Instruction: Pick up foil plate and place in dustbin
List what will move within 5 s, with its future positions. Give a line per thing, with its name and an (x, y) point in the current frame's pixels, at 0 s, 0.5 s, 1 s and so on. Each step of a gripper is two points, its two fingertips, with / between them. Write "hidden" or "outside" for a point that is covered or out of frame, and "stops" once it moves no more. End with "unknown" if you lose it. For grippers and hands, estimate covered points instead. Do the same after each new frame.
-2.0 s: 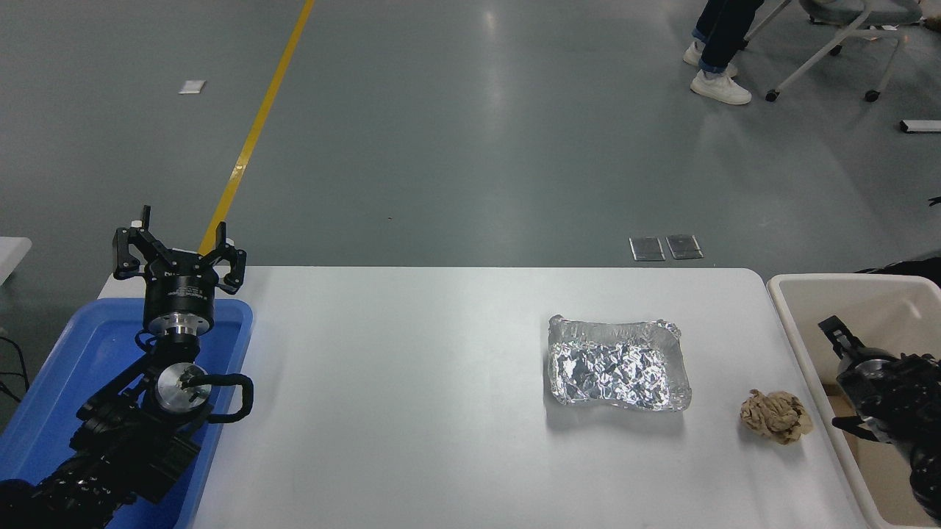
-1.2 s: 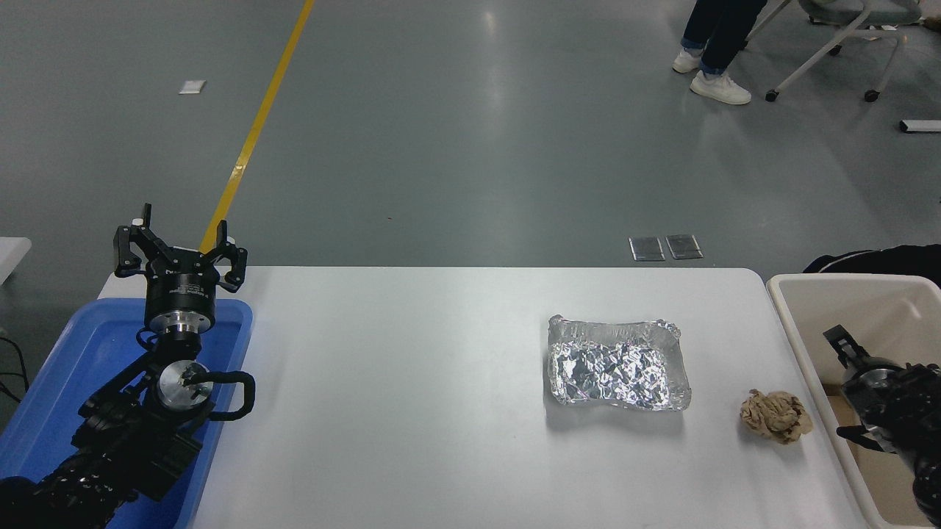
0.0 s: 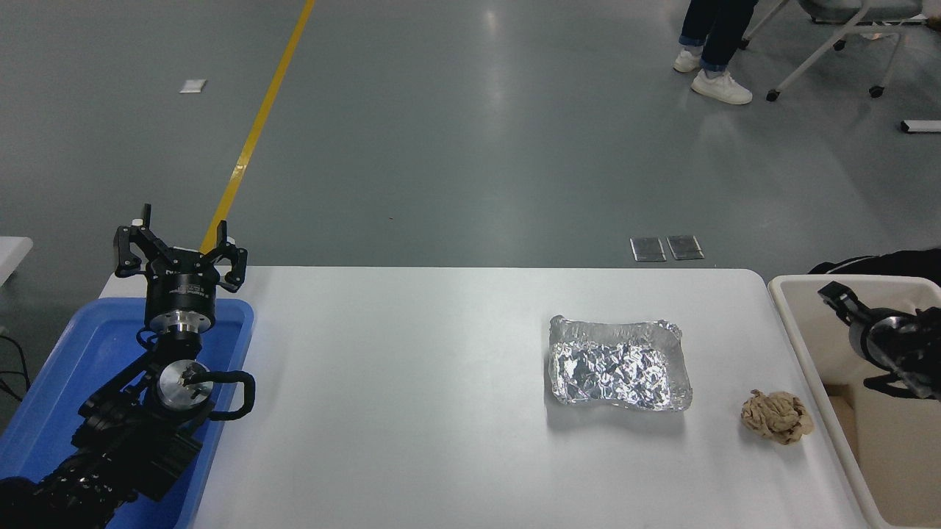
robot's right gripper: (839, 304)/(879, 351) (821, 284)/(874, 325) (767, 311)/(833, 344) (740, 292)/(817, 321) (742, 254)/(825, 277) (747, 281)/(830, 305) (766, 308)/(844, 338) (794, 333)/(865, 372) (754, 354)/(813, 399) (691, 361)/(745, 397) (661, 362)/(713, 386)

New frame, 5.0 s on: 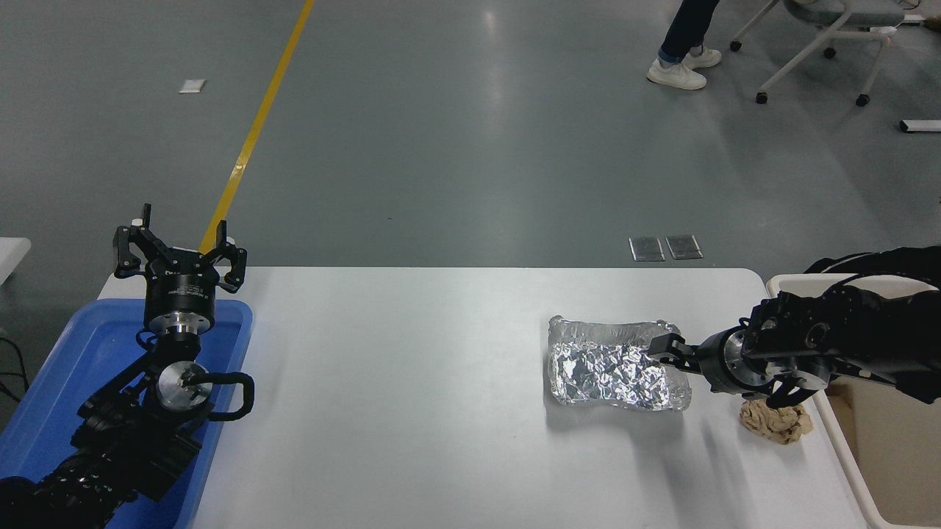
aluminium foil tray: (617, 363) (617, 363) (617, 363) (616, 353) (645, 329) (689, 282) (723, 245) (805, 226) (865, 267) (888, 359) hidden
robot's right gripper: (661, 362)/(713, 386) (656, 362)/(704, 379) (675, 372)/(690, 375) (675, 372)/(675, 372) (710, 346)/(710, 346) (760, 294)/(760, 294) (799, 255)/(799, 255) (886, 245)/(886, 245) outside outside outside

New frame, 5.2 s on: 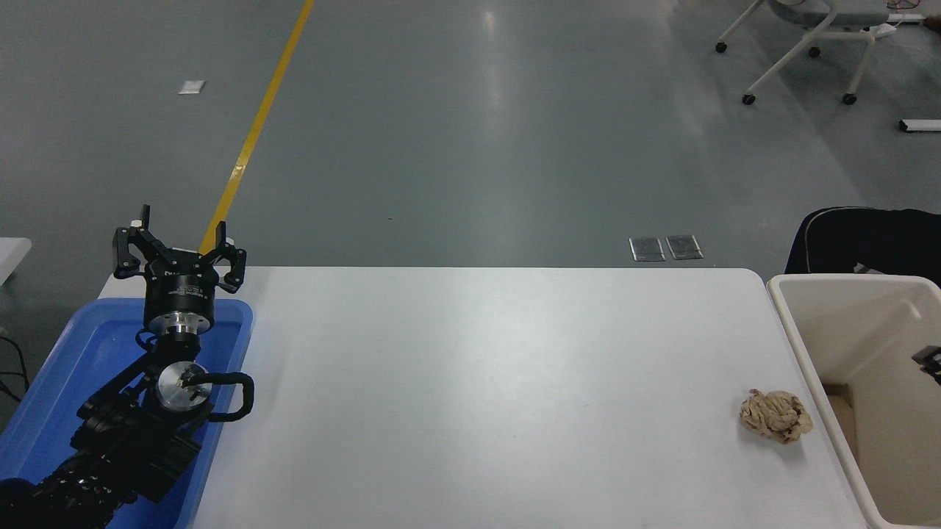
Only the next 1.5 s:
robot's right gripper: (939, 372)/outside (844, 334)/(894, 372) (755, 348)/(817, 378) unknown

